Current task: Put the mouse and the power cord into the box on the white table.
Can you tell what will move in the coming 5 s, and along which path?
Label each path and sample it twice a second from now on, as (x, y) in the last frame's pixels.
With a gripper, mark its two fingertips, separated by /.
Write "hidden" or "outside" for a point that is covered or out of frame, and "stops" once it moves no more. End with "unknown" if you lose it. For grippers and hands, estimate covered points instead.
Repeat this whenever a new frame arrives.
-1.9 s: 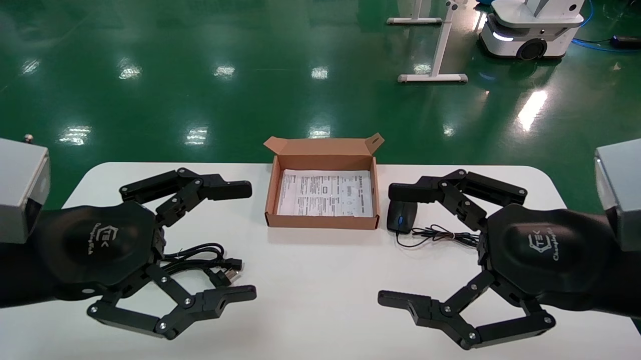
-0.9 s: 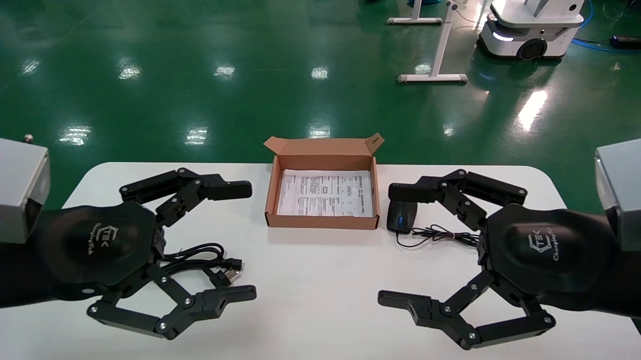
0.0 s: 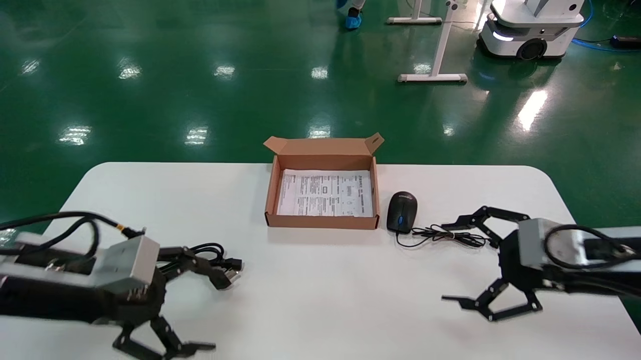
black wired mouse: (402, 213) (402, 213) (402, 213) (402, 213) (402, 213) (406, 208) (410, 203) (404, 149) (367, 144) (344, 159) (292, 197)
black bundled power cord: (192, 264) (192, 264) (192, 264) (192, 264) (192, 264) (189, 250) (186, 237) (182, 113) (198, 34) (214, 42) (209, 50)
robot's left gripper: (208, 324)/(216, 268) (175, 292)/(181, 250) (170, 290)/(174, 250) (172, 291)/(176, 252) (174, 287)/(177, 256) (178, 280)/(179, 264) (180, 257)/(180, 252) (169, 116)/(167, 113) (195, 44)/(192, 40) (199, 50)/(197, 46) (196, 58)/(193, 54)
robot's right gripper: (446, 279)/(446, 226) (459, 255)/(456, 214) (456, 246)/(456, 207) (457, 247)/(459, 210) (455, 243)/(456, 213) (453, 235)/(453, 221) (456, 208)/(457, 204) (438, 93)/(439, 90) (383, 90)/(384, 87) (349, 125)/(350, 122) (331, 167)/(332, 164)

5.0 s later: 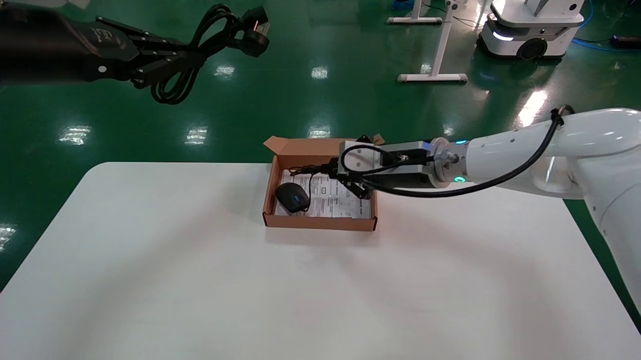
black bundled power cord: (209, 50) (222, 66) (269, 102) (307, 138) (320, 165) (315, 173) stops
robot's left gripper: (196, 58)/(193, 54) (211, 77)/(208, 73) (248, 109)/(245, 106) (307, 151)/(306, 148) (311, 160)/(310, 156) (316, 163)/(312, 155) (319, 170)/(307, 150) (302, 181)/(286, 146) (271, 219)/(259, 163) (236, 291)/(238, 206) (237, 288)/(238, 204)
robot's right gripper: (331, 167)/(332, 164) (323, 173)/(323, 170) (341, 163)/(342, 153) (417, 146)/(423, 121) (458, 152)/(470, 115) (449, 152)/(465, 111) (428, 150)/(448, 109) (414, 163)/(434, 117) (403, 211)/(417, 151) (400, 294)/(403, 209) (400, 291)/(404, 207)

